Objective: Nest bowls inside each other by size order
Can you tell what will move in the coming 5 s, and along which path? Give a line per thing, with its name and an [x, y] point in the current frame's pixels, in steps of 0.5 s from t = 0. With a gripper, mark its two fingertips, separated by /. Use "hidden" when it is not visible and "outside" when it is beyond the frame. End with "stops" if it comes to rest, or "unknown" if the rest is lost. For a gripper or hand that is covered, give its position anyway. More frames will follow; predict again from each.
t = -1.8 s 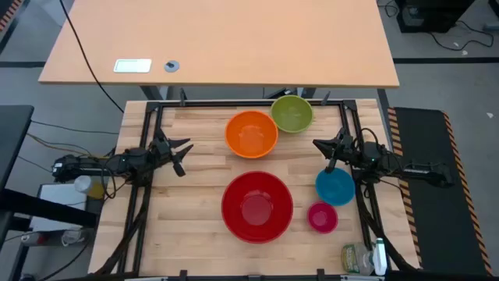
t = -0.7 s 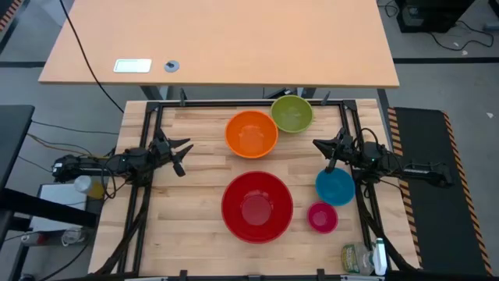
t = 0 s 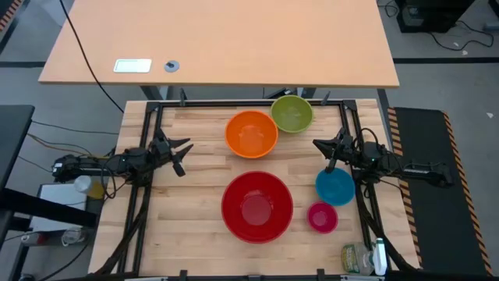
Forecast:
orange bowl: [251, 134] [251, 134] [251, 134] [251, 134] [251, 134] [250, 136] [249, 138] [247, 140] [255, 165] [264, 196] [257, 213]
robot's left gripper: [190, 140]/[192, 145] [187, 135]/[188, 139] [176, 126]/[174, 128] [178, 121]/[177, 122] [196, 128]/[200, 129] [194, 135]/[200, 137] [195, 140]/[201, 142] [196, 141]/[203, 144] [197, 139]/[203, 142] [199, 127]/[205, 128] [206, 130]/[210, 133]
robot's right gripper: [313, 141]/[313, 141] [313, 141]/[313, 141] [331, 121]/[331, 121] [310, 119]/[310, 119] [280, 130]/[281, 129] [271, 139]/[282, 138] [272, 145]/[278, 145] [270, 141]/[270, 141] [255, 137]/[255, 137] [266, 169]/[266, 169] [261, 188]/[262, 187]

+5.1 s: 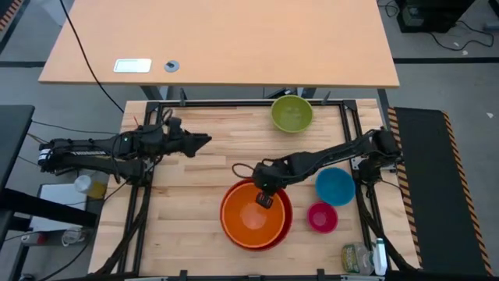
green bowl: [292, 114] [292, 114] [292, 114] [292, 114] [292, 114] [292, 115] [281, 120] [262, 161] [258, 203] [260, 214] [260, 213]
robot's left gripper: [207, 135]/[211, 138] [207, 144]/[211, 148] [207, 144]/[211, 148] [207, 144]/[211, 147] [206, 142]/[210, 145] stops
robot's right gripper: [263, 190]/[263, 189] [266, 190]/[269, 185] [279, 171]/[284, 164] [301, 145]/[308, 144] [302, 125]/[310, 129] [302, 126]/[305, 129] [294, 126]/[294, 126] [274, 153]/[274, 153] [266, 183]/[266, 183] [266, 196]/[269, 190] [272, 192]/[276, 181]

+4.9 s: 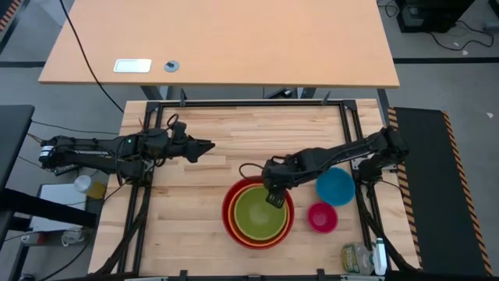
blue bowl: [335, 187] [335, 187] [335, 187] [335, 187] [334, 187] [331, 187] [301, 168] [262, 196] [255, 207] [257, 211] [258, 214]
robot's right gripper: [273, 191]/[277, 181] [270, 195]/[273, 184] [303, 185]/[306, 175] [335, 174]/[339, 166] [333, 171]/[336, 163] [334, 174]/[334, 172] [312, 157]/[313, 157] [268, 180]/[268, 179] [265, 202]/[266, 201] [270, 194]/[275, 184] [266, 192]/[270, 181]

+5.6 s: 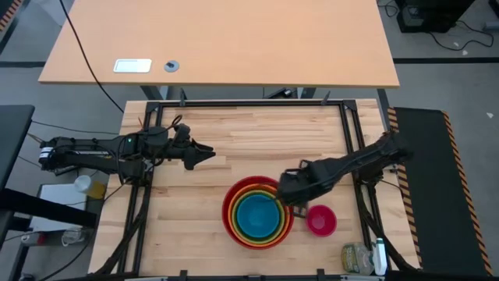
small pink bowl: [321, 220] [321, 220] [320, 220] [300, 216] [280, 212] [267, 214] [259, 215] stops
robot's left gripper: [212, 149]/[215, 153] [212, 149]/[215, 153] [212, 145]/[215, 149] [212, 145]/[215, 149] [212, 145]/[215, 149] [212, 145]/[215, 148] [212, 144]/[215, 148] [212, 144]/[215, 148] [204, 139]/[205, 144] [195, 133]/[195, 137] [184, 129]/[184, 131]
robot's right gripper: [296, 198]/[298, 187] [319, 209]/[320, 199] [319, 211]/[320, 206] [322, 203]/[322, 203] [283, 202]/[283, 202] [258, 204]/[258, 203] [264, 206]/[265, 200] [269, 195]/[270, 188] [271, 182]/[273, 175] [285, 159]/[286, 155] [305, 140]/[307, 137]

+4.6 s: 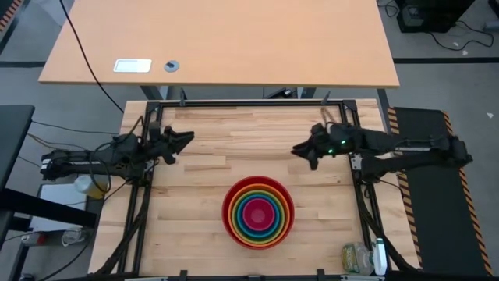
robot's left gripper: [194, 133]/[194, 136] [181, 128]/[181, 130] [180, 129]/[179, 130] [190, 140]/[191, 141] [194, 147]/[196, 149] [195, 148]/[197, 153] stops
robot's right gripper: [291, 152]/[292, 149] [308, 140]/[309, 137] [308, 141]/[308, 139] [308, 142]/[308, 141] [307, 146]/[307, 144] [306, 150]/[306, 146] stops

